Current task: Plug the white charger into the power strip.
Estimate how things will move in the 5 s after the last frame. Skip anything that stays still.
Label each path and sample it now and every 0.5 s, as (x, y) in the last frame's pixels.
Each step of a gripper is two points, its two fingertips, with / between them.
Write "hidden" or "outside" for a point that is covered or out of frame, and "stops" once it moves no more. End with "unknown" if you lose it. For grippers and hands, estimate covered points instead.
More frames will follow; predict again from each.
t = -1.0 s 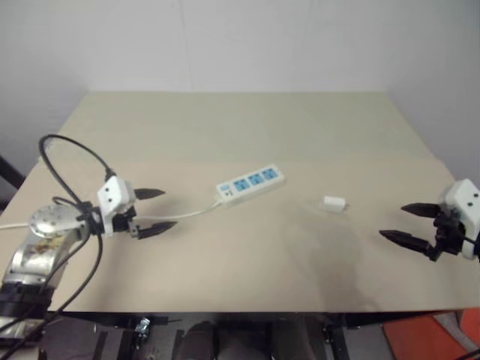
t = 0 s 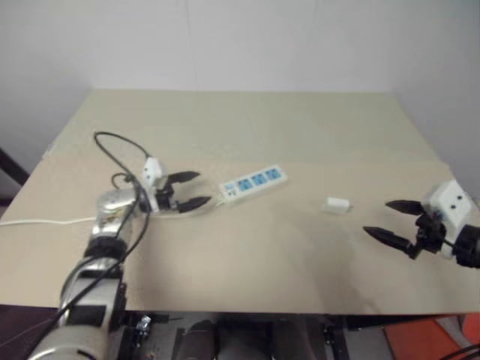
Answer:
white power strip with blue sockets: (253, 184) (253, 184) (253, 182) (246, 190) (247, 199) (248, 200) (248, 200) (252, 204) (259, 207) stops
left gripper: (200, 174)/(211, 197) (223, 179)/(235, 200) (228, 181)/(241, 199) (220, 187)/(233, 207) (222, 199)/(237, 219) (218, 197)/(231, 221) (223, 197)/(235, 220) (228, 198)/(237, 220) (235, 199)/(242, 223) stops
right gripper: (385, 204)/(363, 227) (380, 209)/(356, 233) (357, 211)/(336, 238) (334, 219)/(316, 246) (330, 217)/(313, 242) (329, 217)/(312, 242) (330, 219)/(313, 244) (329, 210)/(315, 236) (323, 189)/(318, 216) (328, 192)/(330, 217) (328, 194)/(329, 215)

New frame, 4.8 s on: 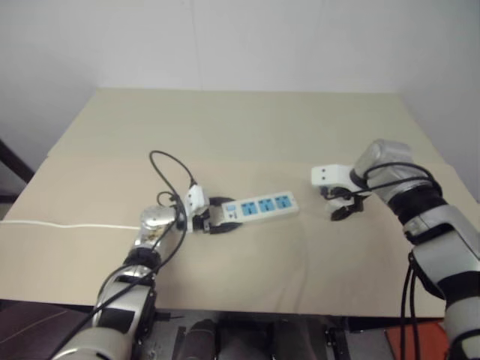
white power strip with blue sockets: (261, 209) (261, 209) (264, 218) (267, 231) (266, 234) (265, 237) stops
white charger: (338, 205) (338, 200) (303, 192) (255, 192) (250, 207) (251, 215) (254, 218) (254, 221) (253, 224) stops
left gripper: (236, 200)/(243, 223) (236, 200)/(244, 224) (239, 207)/(244, 231) (243, 214)/(243, 240) (242, 217)/(241, 244) (241, 219)/(240, 247) (241, 219)/(240, 247) (240, 220)/(240, 247) (239, 221)/(238, 248) stops
right gripper: (329, 195)/(331, 219) (326, 193)/(327, 209) (293, 182)/(291, 194) (249, 177)/(244, 186) (244, 192)/(240, 202) (245, 201)/(242, 212) (246, 205)/(244, 217) (248, 208)/(245, 220) (246, 211)/(244, 223) (245, 211)/(242, 228) (257, 210)/(251, 236)

